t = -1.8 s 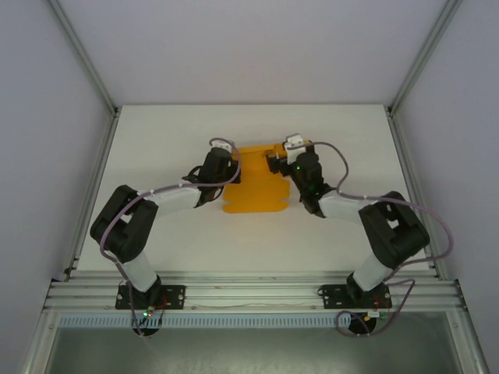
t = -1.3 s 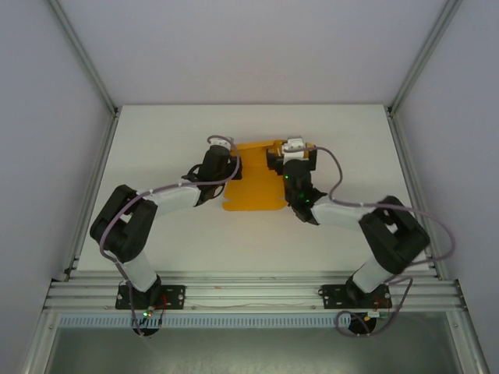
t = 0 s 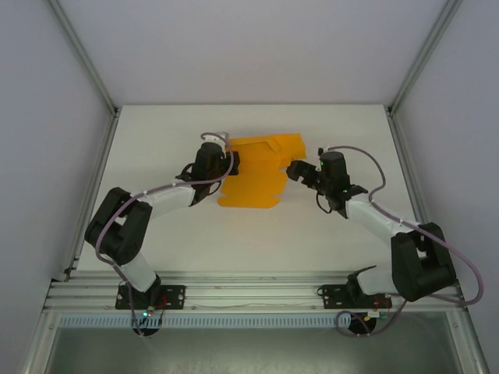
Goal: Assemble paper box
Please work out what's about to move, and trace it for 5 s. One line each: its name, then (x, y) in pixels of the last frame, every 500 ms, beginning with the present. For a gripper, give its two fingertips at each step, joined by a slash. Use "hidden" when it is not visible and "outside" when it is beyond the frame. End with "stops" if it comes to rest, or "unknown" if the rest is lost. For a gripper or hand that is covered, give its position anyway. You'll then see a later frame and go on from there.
robot's right gripper: (286, 169)/(307, 170) (282, 169)/(301, 169) (280, 168)/(297, 167) (269, 160)/(280, 161) (266, 159)/(276, 160) (268, 163)/(289, 159) (265, 166)/(287, 157) (285, 162)/(312, 154) (299, 161)/(323, 151) (288, 155)/(294, 152) (287, 159)/(292, 156)

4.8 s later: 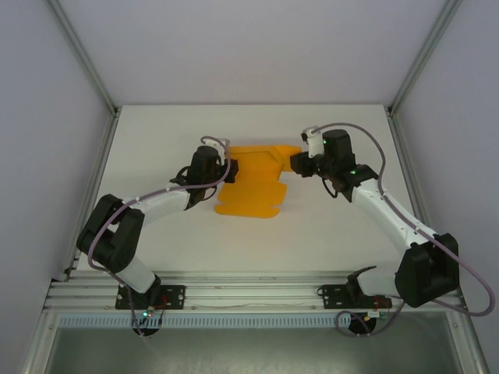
robot's right gripper: (287, 158)/(293, 155) (286, 153)/(288, 152) (281, 151)/(281, 151) (277, 152)/(277, 152) (273, 158)/(273, 158) (263, 164)/(264, 163) (247, 166)/(261, 160) (283, 155)/(313, 145) (294, 162)/(315, 154) (269, 177)/(284, 165) (260, 173)/(273, 161)

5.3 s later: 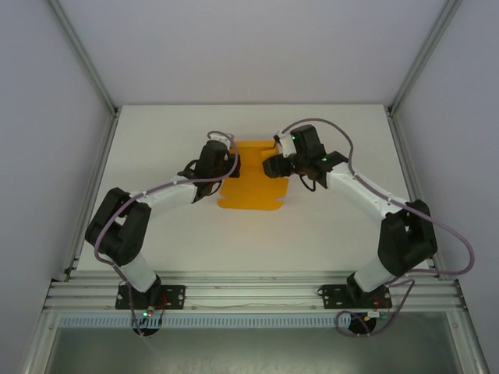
orange paper box: (253, 175) (258, 171) (267, 168) (271, 168) (268, 166) (266, 168) (267, 171) (267, 173) (268, 170) (269, 167) (271, 166)
robot's right gripper: (261, 167)/(274, 158) (269, 158)/(273, 156) (284, 149)/(287, 148) (286, 147)/(290, 147) (280, 148)/(304, 143) (291, 151)/(314, 142) (300, 161)/(316, 153) (290, 160)/(300, 151) (281, 159)/(288, 152) (278, 148)/(282, 146) (280, 145)/(284, 144)

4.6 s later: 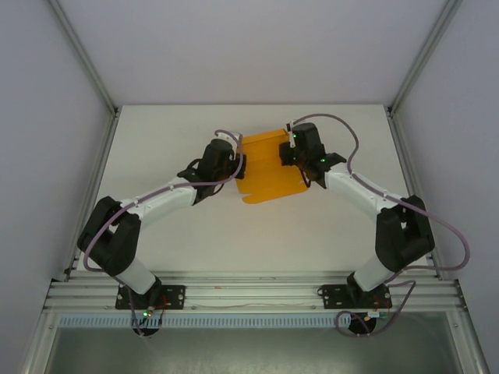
orange paper box: (269, 166) (271, 166) (274, 167) (277, 169) (275, 170) (273, 172) (270, 180) (267, 196) (266, 199) (265, 199) (265, 195)
robot's left gripper: (245, 156)/(247, 157) (249, 157)/(250, 158) (250, 156)/(252, 157) (252, 157)/(253, 157) (251, 154)/(252, 154) (251, 154)/(252, 154) (250, 157)/(251, 157) (249, 177)/(250, 178) (248, 183)/(249, 184) stops
robot's right gripper: (279, 147)/(282, 146) (282, 146)/(284, 145) (287, 143)/(288, 143) (287, 145)/(295, 143) (284, 146)/(300, 140) (282, 154)/(302, 144) (300, 162)/(317, 155) (292, 185)/(300, 182) (286, 191)/(293, 189) (277, 190)/(282, 188) (275, 184)/(281, 182)

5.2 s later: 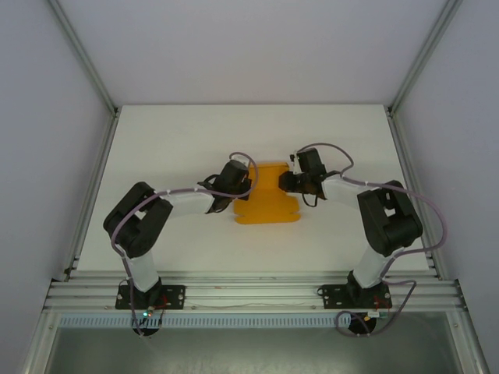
orange paper box: (266, 193) (272, 194) (277, 194) (272, 195) (268, 197) (268, 199) (240, 209) (236, 209) (237, 206) (238, 203) (239, 201)
robot's left gripper: (247, 182)/(248, 182) (252, 181)/(253, 182) (257, 183)/(259, 184) (256, 182)/(257, 183) (246, 181)/(248, 182) (250, 181)/(251, 181) (245, 174)/(246, 176) (246, 188)/(246, 190) (243, 189)/(243, 190) (248, 179)/(249, 193) (238, 140)/(252, 166)
robot's right gripper: (277, 182)/(282, 181) (287, 179)/(288, 179) (295, 182)/(296, 182) (289, 179)/(293, 178) (277, 173)/(294, 168) (289, 158)/(316, 156) (321, 153)/(350, 161) (320, 167)/(349, 174) (320, 168)/(348, 174) (315, 170)/(344, 174) (298, 165)/(319, 161)

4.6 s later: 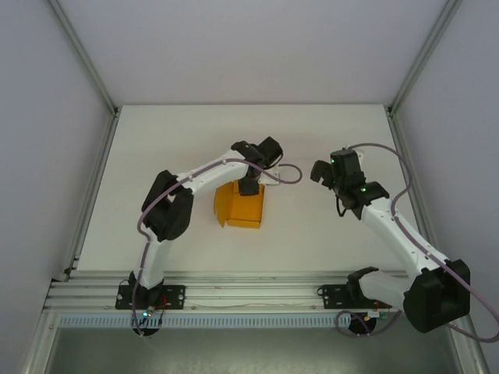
orange paper box: (239, 203) (239, 200) (239, 200) (241, 193) (245, 188) stops
robot's left gripper: (250, 176)/(250, 190) (223, 130)/(245, 152) (204, 162)/(231, 169) (230, 181)/(231, 181) (244, 168)/(244, 168) (246, 169)/(247, 170) (247, 169)/(247, 170) (246, 169)/(247, 170) (246, 169)/(247, 170) (243, 168)/(244, 169) (230, 138)/(250, 159)
robot's right gripper: (314, 170)/(343, 173) (286, 161)/(304, 155) (250, 171)/(261, 162) (256, 181)/(269, 173) (275, 181)/(289, 179) (270, 181)/(279, 181) (262, 187)/(270, 187) (258, 190)/(267, 188) (263, 187)/(269, 186) (265, 187)/(269, 186) (275, 181)/(278, 180)

